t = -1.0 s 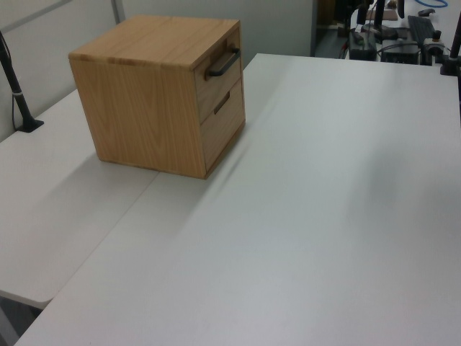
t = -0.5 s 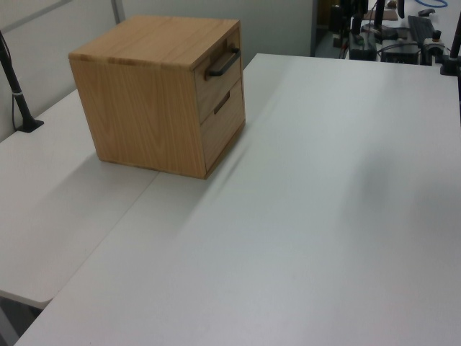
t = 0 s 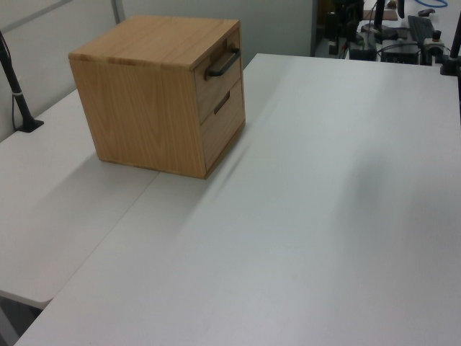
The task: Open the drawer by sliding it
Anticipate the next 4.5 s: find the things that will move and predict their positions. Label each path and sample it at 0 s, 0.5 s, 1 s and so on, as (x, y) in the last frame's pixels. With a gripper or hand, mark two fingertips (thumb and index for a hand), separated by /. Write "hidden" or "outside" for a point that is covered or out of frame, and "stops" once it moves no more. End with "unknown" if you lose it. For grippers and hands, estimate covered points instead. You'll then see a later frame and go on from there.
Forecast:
wooden drawer with black handle: (186, 75) (186, 75) (186, 75) (186, 75) (186, 75) (189, 75) (215, 78) (243, 80) (252, 81) (255, 81)
black robot gripper: (333, 53)/(352, 40) (286, 69)/(315, 65) (246, 55)/(275, 69) (228, 51)/(248, 69) (226, 57)/(236, 68) (232, 61)/(236, 67) (264, 65)/(270, 69) (295, 70)/(304, 72) (310, 65)/(334, 63) (336, 57)/(357, 50)
human hand: outside outside outside (442, 39)/(438, 30) (443, 40)/(439, 32) (443, 40)/(439, 33) (441, 33)/(435, 26) (445, 41)/(441, 35) stops

